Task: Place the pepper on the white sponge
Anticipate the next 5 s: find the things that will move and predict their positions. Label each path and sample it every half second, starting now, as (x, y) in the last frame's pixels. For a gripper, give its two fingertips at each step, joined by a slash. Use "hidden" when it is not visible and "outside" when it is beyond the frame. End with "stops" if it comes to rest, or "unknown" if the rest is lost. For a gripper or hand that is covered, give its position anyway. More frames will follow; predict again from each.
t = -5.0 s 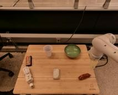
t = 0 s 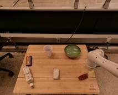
dark red pepper: (84, 77) (84, 76) (83, 76) (82, 76) (81, 76) (80, 75) (79, 75) (78, 75) (78, 74) (77, 74) (76, 74)
robot's right gripper: (88, 78)/(82, 66) (88, 78)/(82, 67) (88, 79)/(82, 68) (88, 79)/(82, 68) (87, 80)/(80, 68) (86, 79)/(80, 70) (83, 76)/(81, 74) (82, 75)/(81, 74) (80, 75)/(80, 74) (79, 75)/(79, 74) (77, 73)/(77, 73)

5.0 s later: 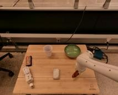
dark red pepper: (76, 74) (74, 74) (72, 74) (70, 73) (68, 73) (66, 73) (64, 73) (63, 73) (61, 73) (59, 72) (57, 73)
robot's right gripper: (77, 73)/(77, 73) (76, 74)/(74, 71) (76, 74)/(70, 69) (72, 70)/(70, 69) (67, 71)/(65, 69) (64, 71)/(62, 69) (61, 71)/(59, 69) (60, 71)/(58, 70) (60, 71)/(58, 70) (60, 71)/(58, 70) (59, 71)/(57, 70)

